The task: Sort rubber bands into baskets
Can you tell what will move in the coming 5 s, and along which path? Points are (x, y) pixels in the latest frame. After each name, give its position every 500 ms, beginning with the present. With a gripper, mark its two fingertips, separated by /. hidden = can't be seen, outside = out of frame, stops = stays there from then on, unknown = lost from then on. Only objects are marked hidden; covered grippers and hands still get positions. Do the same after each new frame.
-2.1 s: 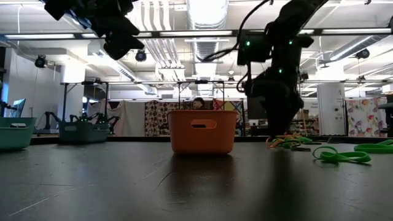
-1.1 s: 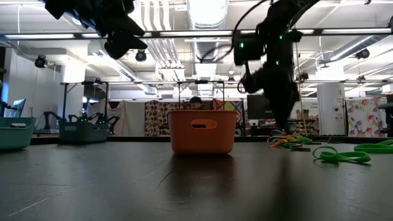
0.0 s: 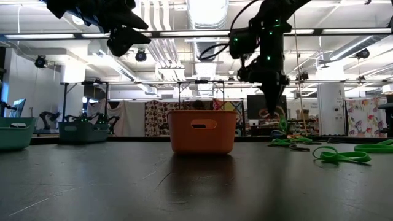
orange rubber band: (271, 113) (265, 101) (265, 103) (271, 108) (275, 108) hidden hidden hidden hidden hidden hidden
green rubber band: (283, 123) (276, 110) (278, 109) (279, 113) (277, 113) hidden hidden hidden hidden hidden hidden
left gripper: (148, 27)/(151, 41) (149, 28)/(152, 42) (150, 30)/(152, 43) (150, 29)/(153, 42) (155, 23)/(161, 34) (169, 50)/(170, 62) (180, 89)/(177, 101) (188, 111)/(182, 121) (189, 121)/(184, 130) (188, 133)/(183, 139) (195, 137)/(192, 141)
right gripper: (270, 115)/(273, 115) (265, 100)/(268, 100) (271, 99)/(274, 99) (275, 103)/(279, 103) (273, 103)/(277, 103) (241, 111)/(245, 111) (211, 128)/(215, 128) (209, 130)/(213, 130) (209, 131)/(212, 131) (202, 136)/(206, 136) (200, 136)/(204, 136)

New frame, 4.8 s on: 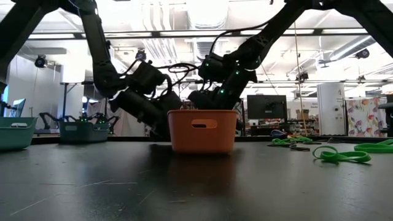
green rubber band: hidden hidden hidden (206, 85) (199, 67) (172, 65) (141, 71) (139, 84) (155, 149) (164, 167) (168, 169)
left gripper: (195, 136)/(192, 141) (194, 138)/(192, 141) (193, 139)/(192, 141) (192, 137)/(190, 141) (179, 101)/(177, 109) (148, 76)/(139, 84) (112, 58)/(95, 64) (90, 63)/(69, 55) (104, 72)/(90, 43) (136, 91)/(125, 59) (162, 128)/(151, 112)
right gripper: (200, 138)/(204, 138) (201, 133)/(205, 133) (204, 127)/(207, 127) (204, 86)/(207, 87) (195, 59)/(198, 61) (166, 56)/(170, 59) (134, 60)/(138, 64) (130, 67)/(136, 73) (149, 136)/(157, 142) (188, 98)/(195, 102) (227, 42)/(232, 44)

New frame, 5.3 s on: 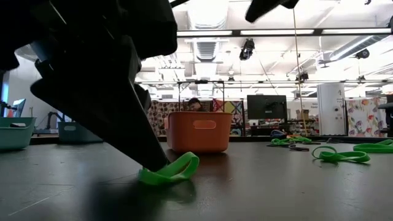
green rubber band: (168, 169) (131, 163) (56, 80) (12, 103) hidden hidden hidden hidden hidden hidden hidden
green rubber band: (341, 155) (341, 155) (341, 155) (341, 155) (341, 155) (341, 155) (341, 155) (335, 148) (308, 113) (281, 79) (187, 88)
green plastic basket: (16, 134) (16, 134) (16, 134) (16, 134) (16, 134) (16, 134) (17, 134) (23, 133) (26, 134) stops
left gripper: (168, 163)/(157, 171) (126, 160)/(122, 167) (80, 90)/(74, 94) (5, 92)/(0, 95) outside outside outside (42, 120)/(25, 126) outside outside outside
right gripper: (246, 18)/(252, 21) (282, 39)/(287, 41) (279, 28)/(284, 31) (271, 12)/(274, 21) (274, 17)/(279, 21) outside outside (332, 84)/(341, 83) (312, 84)/(320, 83) (291, 83)/(298, 83) (186, 86)/(193, 91)

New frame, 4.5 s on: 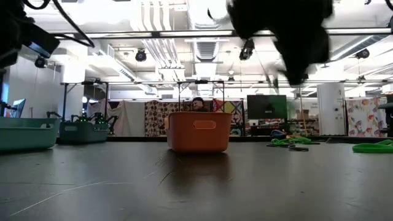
green rubber band: (281, 79) (187, 88) (110, 101) (103, 130) (97, 160) (97, 158) (91, 152) (59, 131) (28, 111) hidden hidden
left gripper: outside outside outside outside (100, 99)/(69, 86) (108, 132)/(89, 129) (107, 153)/(99, 159) (73, 133)/(67, 136) (39, 114)/(35, 114) (37, 131)/(32, 131) (36, 131)/(30, 129)
right gripper: (291, 83)/(298, 83) (186, 86)/(193, 91) (110, 84)/(117, 92) (149, 65)/(155, 73) (187, 47)/(192, 53) (217, 52)/(222, 57) (243, 51)/(249, 55) (260, 26)/(266, 29) (276, 1)/(283, 4) (274, 2)/(281, 5) (272, 2)/(280, 5)

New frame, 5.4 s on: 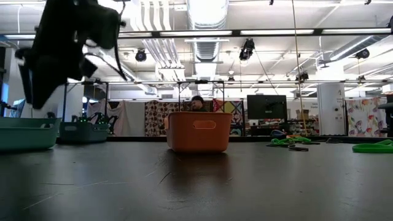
left gripper: (38, 109)/(29, 103) outside outside outside outside outside outside (94, 138)/(90, 140) (92, 140)/(83, 142) (88, 143)/(71, 145) (92, 148)/(78, 149)
right gripper: outside (266, 15)/(272, 21) (268, 10)/(274, 15) (270, 2)/(277, 7) (279, 2)/(286, 5) (290, 1)/(295, 2) (258, 10)/(263, 13) (225, 19)/(231, 24) (213, 19)/(219, 25) (214, 13)/(221, 20) (202, 27)/(209, 34)

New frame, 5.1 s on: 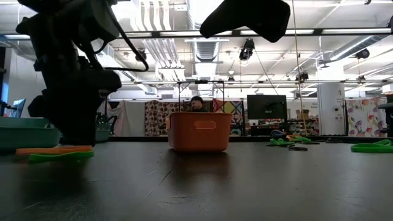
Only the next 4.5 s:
orange rubber band: (54, 151) (54, 151) (54, 151) (54, 151) (54, 151) (54, 151) (54, 151) (54, 151) (51, 151) (39, 149)
green rubber band: (61, 156) (61, 156) (61, 156) (61, 156) (61, 156) (61, 156) (61, 156) (61, 156) (59, 155) (53, 149)
green rubber band: (69, 152) (69, 152) (64, 136) (33, 115) hidden hidden hidden hidden hidden hidden
left gripper: (93, 149)/(80, 150) (98, 152)/(90, 152) (93, 136)/(88, 137) (59, 115)/(54, 116) (39, 90)/(33, 91) (39, 60)/(33, 59) (39, 29)/(32, 28) (44, 98)/(33, 95) (42, 143)/(27, 145) (24, 146)/(16, 149)
right gripper: (200, 30)/(206, 37) (195, 39)/(201, 45) (200, 29)/(206, 35) (201, 23)/(207, 29) outside outside outside outside outside outside

